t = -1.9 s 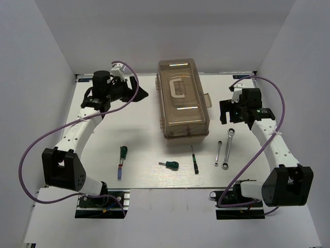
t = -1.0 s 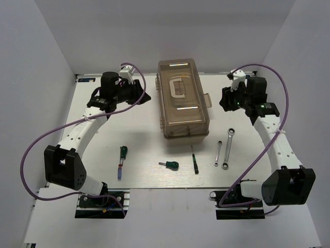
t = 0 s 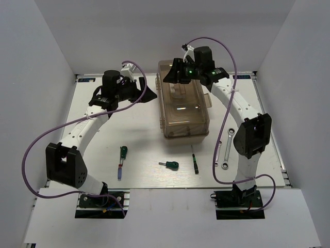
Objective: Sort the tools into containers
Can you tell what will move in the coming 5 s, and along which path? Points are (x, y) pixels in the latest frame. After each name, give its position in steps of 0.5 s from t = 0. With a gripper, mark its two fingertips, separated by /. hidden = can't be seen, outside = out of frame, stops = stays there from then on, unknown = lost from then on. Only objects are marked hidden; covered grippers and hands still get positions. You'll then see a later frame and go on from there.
robot's left gripper: (146, 95)/(156, 96) (145, 96)/(155, 96) (144, 91)/(154, 90) (147, 86)/(157, 85) (157, 82)/(166, 81) (165, 85)/(172, 84) (168, 84)/(175, 83) (172, 84)/(176, 84) (173, 84)/(176, 84) (174, 84)/(176, 83) (173, 82)/(175, 81)
robot's right gripper: (164, 80)/(171, 80) (169, 91)/(177, 91) (169, 94)/(176, 94) (170, 94)/(173, 94) (170, 92)/(172, 93) (170, 91)/(172, 92) (170, 91)/(172, 92) (170, 90)/(174, 91) (203, 84)/(212, 84) (205, 104)/(213, 107) (206, 104)/(206, 104)

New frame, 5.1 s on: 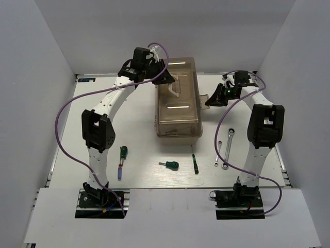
beige toolbox with translucent lid: (178, 100) (176, 94) (171, 97) (165, 101) (163, 105) stops
large silver wrench: (228, 149) (228, 149) (228, 149) (228, 149) (228, 149) (228, 149) (228, 149) (229, 148) (231, 134) (228, 102) (199, 107)
blue-red screwdriver: (120, 166) (120, 166) (120, 166) (119, 167) (112, 173) stops
stubby green screwdriver: (123, 154) (123, 154) (123, 154) (122, 156) (117, 165) stops
robot's left gripper: (171, 81)/(173, 80) (142, 76)/(144, 75) (124, 84)/(132, 81) (110, 87)/(120, 83) (109, 90)/(120, 86) (119, 106)/(131, 105) (117, 115)/(129, 115) (124, 117)/(135, 116) (131, 116)/(141, 116) (141, 115)/(151, 117) (161, 114)/(167, 116)
robot's right gripper: (207, 104)/(207, 104) (214, 101)/(214, 102) (215, 97)/(219, 100) (220, 98)/(226, 100) (233, 126)/(239, 127) (225, 146)/(233, 146) (226, 149)/(232, 150) (229, 149)/(231, 149) (232, 135)/(234, 136) (226, 100)/(228, 101) (197, 108)/(200, 108)

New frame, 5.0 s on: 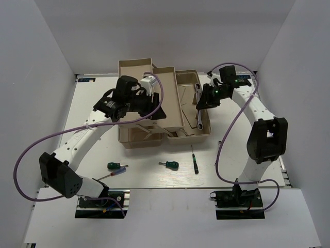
large silver wrench: (199, 106) (193, 119) stops
small silver wrench: (218, 153) (218, 153) (218, 153) (218, 153) (221, 152) (223, 144) (215, 111) (195, 108) (181, 113) hidden hidden
robot's left gripper: (160, 114)/(166, 116) (176, 113)/(183, 117) (183, 135)/(190, 142) (184, 141)/(191, 149) (185, 144)/(193, 152) (185, 146)/(192, 154) (189, 148)/(196, 155) (190, 157)/(200, 162) (189, 166)/(198, 168) (191, 168)/(193, 168) (198, 154)/(201, 155)
robot's right gripper: (197, 107)/(200, 108) (212, 106)/(213, 105) (218, 155)/(226, 156) (216, 152)/(222, 153) (221, 152)/(222, 152) (223, 143)/(224, 143) (220, 106)/(221, 106) (193, 105)/(200, 108) (203, 95)/(212, 98) (211, 99)/(220, 103) (227, 107)/(231, 107)

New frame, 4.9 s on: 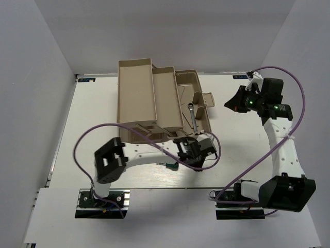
robot's left gripper: (196, 166)/(198, 167) (182, 113)/(185, 113) (164, 104)/(175, 105) (164, 99)/(164, 99) (120, 149)/(124, 148) (110, 141)/(122, 137) (96, 117)/(112, 111) (93, 116)/(109, 111) (93, 118)/(109, 113) stops
robot's right gripper: (225, 104)/(225, 104) (222, 124)/(229, 122) (210, 137)/(215, 131) (201, 157)/(202, 151) (194, 162)/(194, 156) (177, 168)/(174, 159) (138, 173)/(135, 164) (126, 176)/(124, 168) (124, 174)/(123, 166) (123, 174)/(121, 167) (120, 171)/(119, 164)

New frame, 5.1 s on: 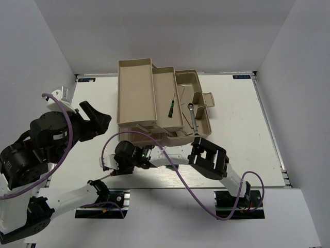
blue-red screwdriver: (111, 175) (110, 175) (110, 175) (110, 175) (109, 176) (109, 176) (111, 179) (118, 175) (142, 170) (158, 154) (170, 112)
robot's left gripper: (93, 121)/(110, 116) (94, 122)/(110, 117) (94, 122)/(110, 117) (94, 122)/(111, 117) (95, 123)/(111, 118) (94, 123)/(110, 118) (95, 123)/(111, 118) (97, 126)/(114, 122) (102, 136)/(118, 131) (109, 156)/(122, 149) (106, 166)/(119, 158)
robot's right gripper: (120, 172)/(119, 163) (121, 176)/(120, 168) (121, 176)/(119, 168) (119, 176)/(117, 169) (119, 176)/(117, 170) (120, 177)/(118, 171) (122, 178)/(121, 175) (129, 174)/(128, 171) (158, 169)/(158, 166) (175, 158)/(175, 155) (183, 119)/(185, 117)

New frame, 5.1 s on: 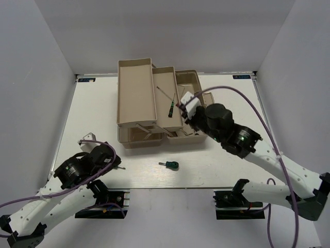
blue-red screwdriver: (173, 101) (170, 89) (161, 107) (159, 106) stops
stubby green screwdriver: (114, 165) (114, 165) (114, 165) (114, 165) (114, 164) (106, 143) (119, 105) (131, 102) stops
stubby green screwdriver: (170, 165) (170, 165) (170, 165) (170, 165) (170, 165) (170, 165) (170, 165) (170, 165) (171, 166) (172, 167) (162, 145)
robot's left gripper: (106, 167)/(119, 158) (107, 168)/(121, 160) (109, 167)/(122, 159) (106, 170)/(117, 160) (108, 165)/(113, 160) (99, 144)/(103, 138) (107, 95)/(114, 91) (122, 92)/(134, 88) (99, 96)/(116, 90) (91, 144)/(105, 134) (106, 163)/(118, 152)
robot's right gripper: (185, 113)/(187, 111) (175, 101)/(177, 100) (170, 110)/(179, 107) (179, 107)/(188, 106) (182, 109)/(190, 108) (188, 118)/(188, 118) (193, 151)/(192, 146) (185, 168)/(183, 155) (173, 170)/(172, 158) (174, 171)/(174, 164) (161, 144)/(161, 135)

